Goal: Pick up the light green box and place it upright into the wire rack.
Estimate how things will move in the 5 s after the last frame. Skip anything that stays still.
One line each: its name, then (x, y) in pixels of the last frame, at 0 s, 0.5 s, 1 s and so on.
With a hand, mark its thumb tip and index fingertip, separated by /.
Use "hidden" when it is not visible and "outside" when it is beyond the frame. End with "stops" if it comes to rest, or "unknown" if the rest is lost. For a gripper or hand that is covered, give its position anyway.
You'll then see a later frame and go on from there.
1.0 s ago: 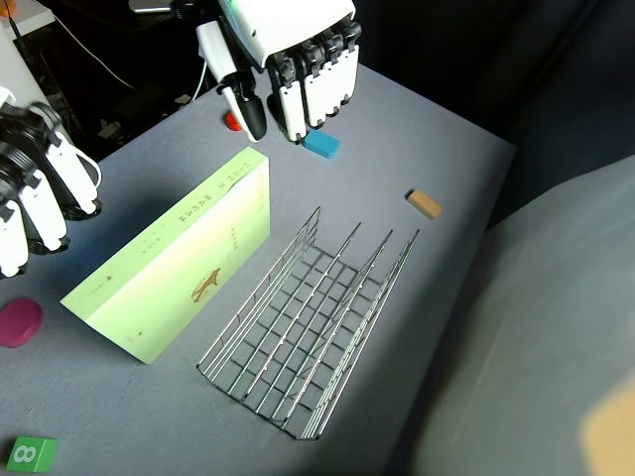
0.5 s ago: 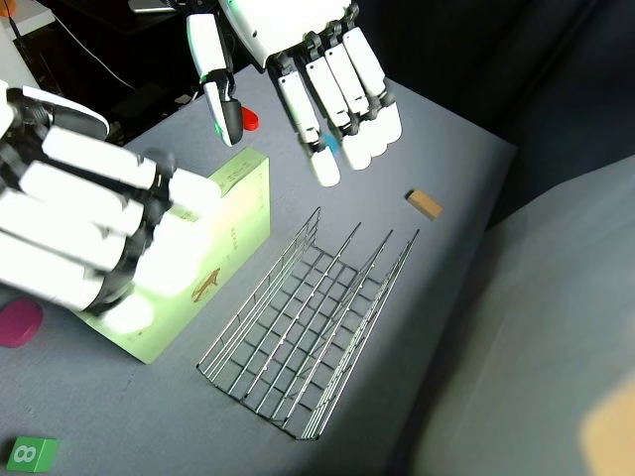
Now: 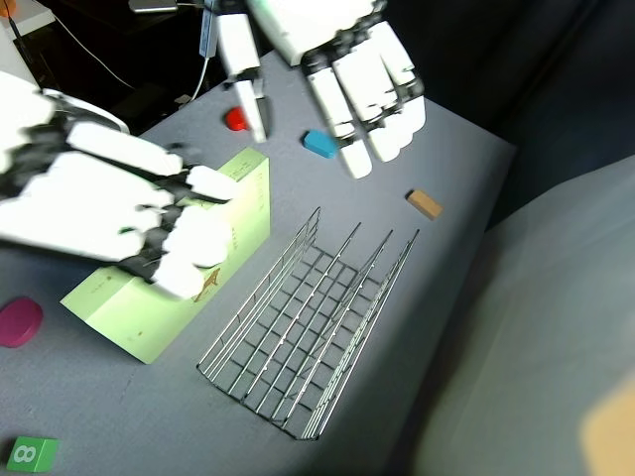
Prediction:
light green box: (177, 255) (177, 255) (177, 255) (177, 255) (177, 255) (172, 256) (143, 252) (160, 217) (222, 223) (272, 232) (281, 242)
left white robot hand: (190, 156)/(236, 191) (185, 169)/(254, 198) (179, 183)/(272, 205) (176, 197)/(274, 218) (175, 210)/(266, 236) (176, 212)/(229, 237) (149, 201)/(203, 227) (154, 156)/(227, 179) (232, 154)/(301, 172) (286, 163)/(350, 182) (292, 178)/(351, 198)
right white robot hand: (262, 141)/(362, 176) (287, 132)/(383, 162) (312, 123)/(403, 149) (324, 118)/(413, 143) (328, 116)/(414, 142) (332, 114)/(419, 139) (334, 113)/(421, 138) stops

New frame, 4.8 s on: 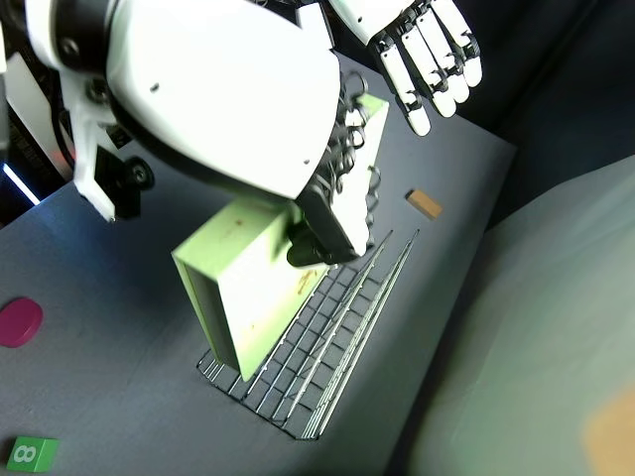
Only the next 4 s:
light green box: (282, 235) (280, 253) (278, 271) (273, 289) (273, 289) (272, 291) stops
left white robot hand: (296, 167)/(355, 186) (287, 195)/(344, 215) (278, 224)/(333, 244) (268, 251)/(319, 274) (268, 254)/(321, 277) (262, 258)/(328, 281) (248, 253)/(344, 277) (195, 236)/(315, 262) (139, 224)/(243, 254)
right white robot hand: (337, 110)/(424, 134) (337, 111)/(423, 134) (336, 111)/(423, 135) (330, 109)/(420, 135) (298, 127)/(385, 161) (286, 131)/(374, 165) (272, 135)/(358, 172) (254, 139)/(339, 180) (246, 140)/(330, 181)

